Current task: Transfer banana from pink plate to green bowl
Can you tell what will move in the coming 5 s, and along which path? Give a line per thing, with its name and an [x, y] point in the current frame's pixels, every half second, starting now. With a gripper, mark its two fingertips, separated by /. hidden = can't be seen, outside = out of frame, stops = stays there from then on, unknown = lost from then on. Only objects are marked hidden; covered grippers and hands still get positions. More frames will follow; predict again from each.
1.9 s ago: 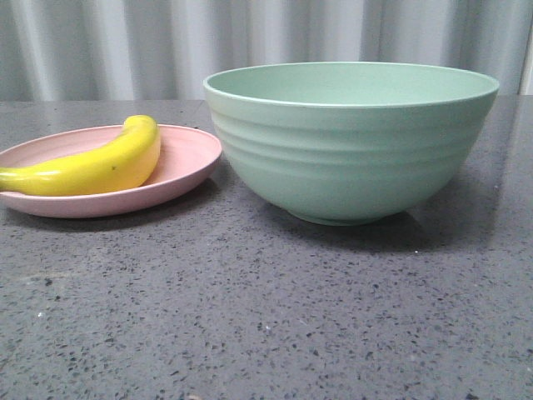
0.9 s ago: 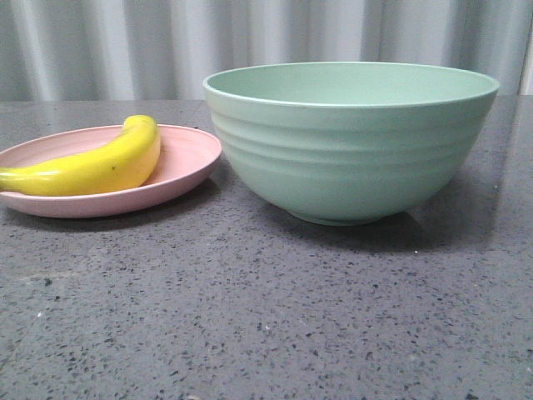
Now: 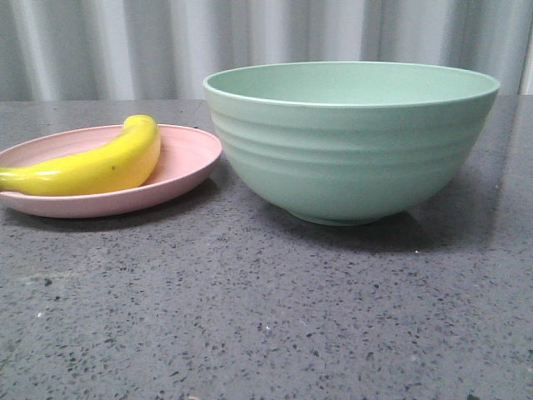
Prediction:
yellow banana: [95, 165] [95, 165] [95, 165] [95, 165] [95, 165] [95, 165] [95, 165] [95, 165] [95, 124] [158, 70] [177, 66]
left black gripper: outside outside outside outside outside outside [131, 151]/[68, 144] [140, 180]/[104, 160] [144, 137]/[110, 118] [230, 83]/[188, 63] [254, 78]/[210, 57]

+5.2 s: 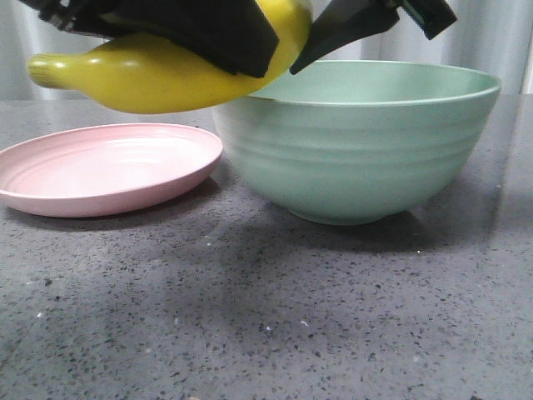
yellow banana: [185, 64] [259, 57] [330, 56] [359, 87] [346, 110] stops
right black gripper: [292, 72]/[271, 46] outside outside [390, 12]/[348, 4] outside outside outside outside outside outside outside

